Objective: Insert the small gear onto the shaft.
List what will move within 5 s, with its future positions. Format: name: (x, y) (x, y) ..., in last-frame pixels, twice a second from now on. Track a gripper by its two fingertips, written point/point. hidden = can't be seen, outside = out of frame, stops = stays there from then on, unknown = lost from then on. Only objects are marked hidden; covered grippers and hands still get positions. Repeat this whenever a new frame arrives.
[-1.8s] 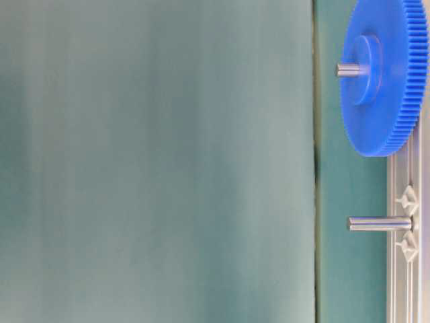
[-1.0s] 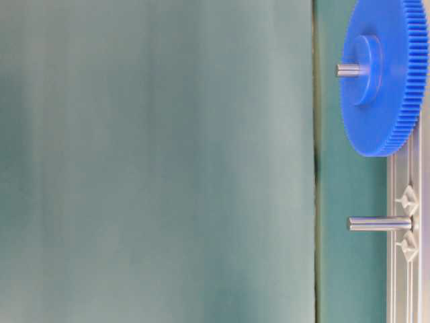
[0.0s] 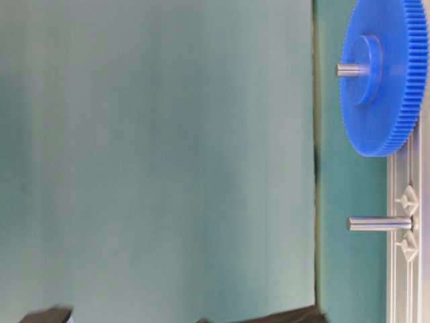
black robot gripper: (327, 320)/(317, 310) (376, 295)/(367, 285) (423, 276)/(416, 266) outside outside outside outside outside outside outside outside

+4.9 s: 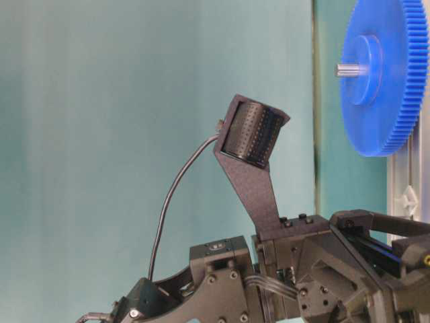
small blue gear: hidden hidden hidden hidden hidden hidden hidden (403, 233) (343, 243) (289, 247) (255, 240)
black robot gripper: outside outside outside outside outside outside outside outside outside (279, 267)/(267, 242) (244, 254)/(236, 233)

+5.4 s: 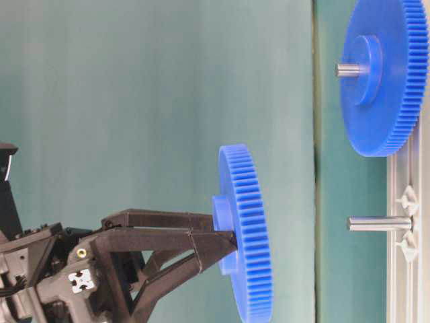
small blue gear: (245, 233) (265, 219) (304, 223) (326, 225) (351, 227) (358, 227) (355, 227) (354, 227) (388, 227) stops
black robot gripper: (236, 241)/(228, 223) (257, 225)/(249, 213) (300, 227)/(287, 217) (323, 229)/(309, 217) (349, 230)/(331, 219) (357, 230)/(339, 219) (354, 231)/(337, 219) (353, 230)/(335, 219) (357, 229)/(327, 217) (344, 223)/(315, 211) (316, 212)/(291, 203)

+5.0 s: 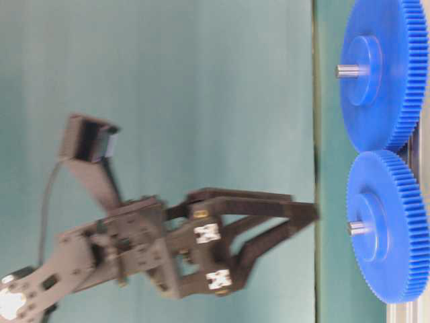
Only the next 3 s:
black robot gripper: (318, 212)/(293, 203) (258, 215)/(241, 207) (245, 219)/(231, 209) (243, 228)/(229, 215) (243, 233)/(230, 220) stops

